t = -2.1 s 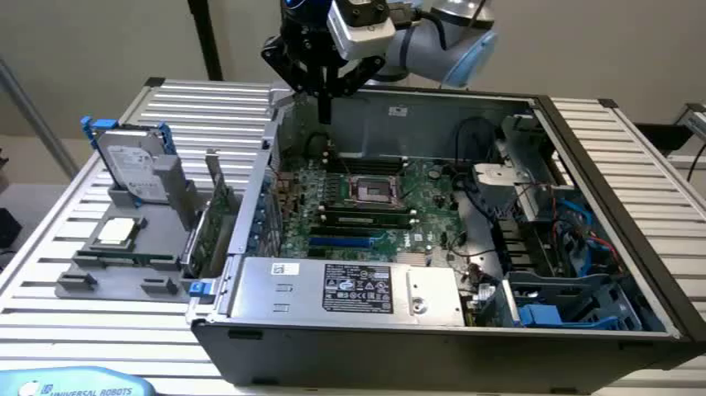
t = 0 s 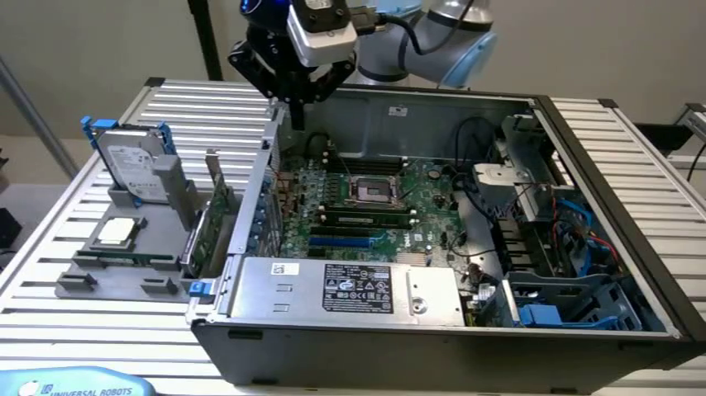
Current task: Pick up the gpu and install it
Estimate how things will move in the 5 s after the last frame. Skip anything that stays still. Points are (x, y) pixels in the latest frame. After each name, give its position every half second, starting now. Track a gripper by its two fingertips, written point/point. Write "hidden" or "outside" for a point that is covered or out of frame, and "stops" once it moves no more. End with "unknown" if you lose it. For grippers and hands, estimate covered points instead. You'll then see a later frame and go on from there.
gripper: (301, 126)/(300, 126) (281, 128)/(280, 128) (261, 130)/(260, 130) (241, 132)/(240, 132) (221, 133)/(220, 133) (201, 135)/(200, 135) (183, 138)/(182, 138) (181, 138)/(181, 138) stops

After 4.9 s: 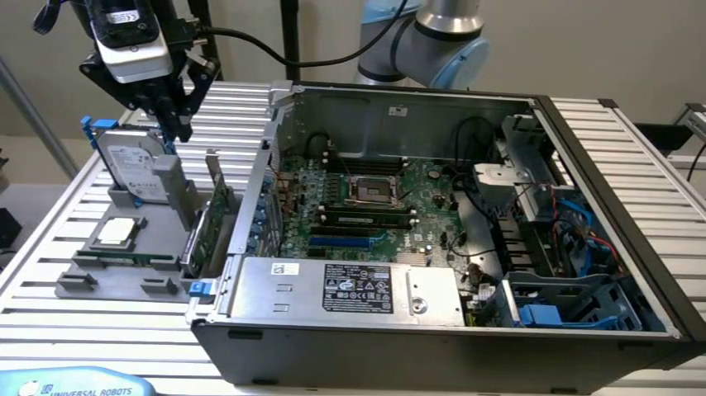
gripper: (183, 138)/(179, 138) (194, 138)/(168, 137) (197, 140)/(164, 138) (195, 146)/(162, 144) (195, 152)/(163, 150) (197, 158)/(165, 156) (199, 163)/(168, 161) (201, 169)/(170, 167) (202, 174)/(172, 173) (204, 180)/(174, 178) (205, 186)/(176, 185)

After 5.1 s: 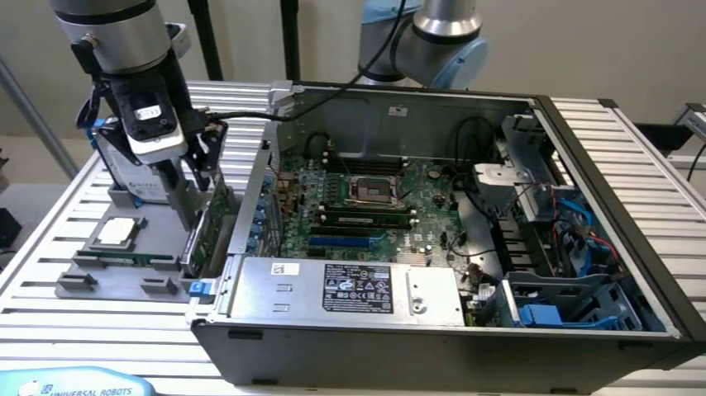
gripper: (206, 188)/(176, 186) (207, 194)/(178, 192) (208, 200)/(179, 198) (210, 206)/(181, 204) (212, 211)/(184, 209) (214, 216)/(186, 214) (215, 221)/(188, 218) (217, 224)/(190, 222) stops

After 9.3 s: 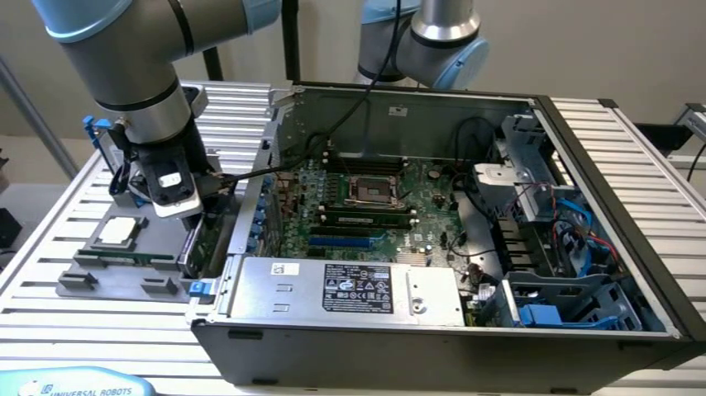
green graphics card: (206, 224) (206, 224) (206, 224) (206, 224) (206, 224) (206, 224) (205, 223) (204, 221) (201, 215) (196, 204) (191, 191)
gripper: (212, 225)/(200, 223) (212, 225)/(200, 224) (212, 224)/(200, 224) (212, 224)/(200, 224) (212, 224)/(200, 224) (212, 224)/(200, 224) (212, 224)/(200, 223) (210, 219)/(198, 218) (206, 209)/(194, 209) (203, 198)/(190, 197) (199, 186)/(186, 185)

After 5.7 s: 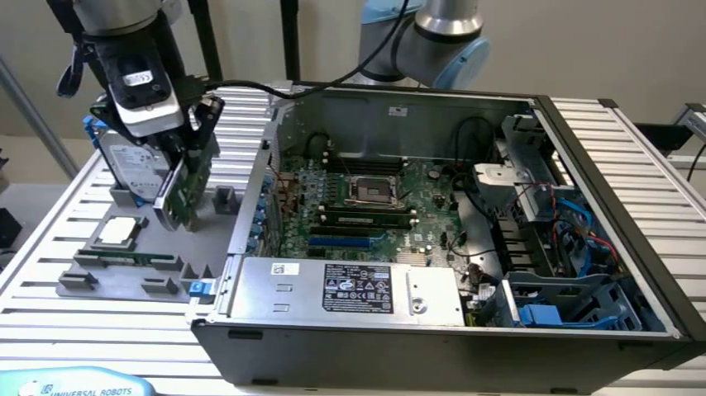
green graphics card: (185, 176) (189, 165) (197, 153) (211, 141) (228, 126) (247, 120) (268, 119) (289, 124) (314, 131) (338, 138) (360, 146)
gripper: (194, 168)/(180, 167) (195, 153)/(180, 153) (208, 138)/(193, 138) (224, 123)/(208, 122) (241, 106)/(224, 105) (262, 102)/(246, 101) (285, 103)/(268, 102) (307, 110)/(291, 109) (329, 117)/(313, 117) (349, 125)/(334, 124) (370, 132)/(354, 131)

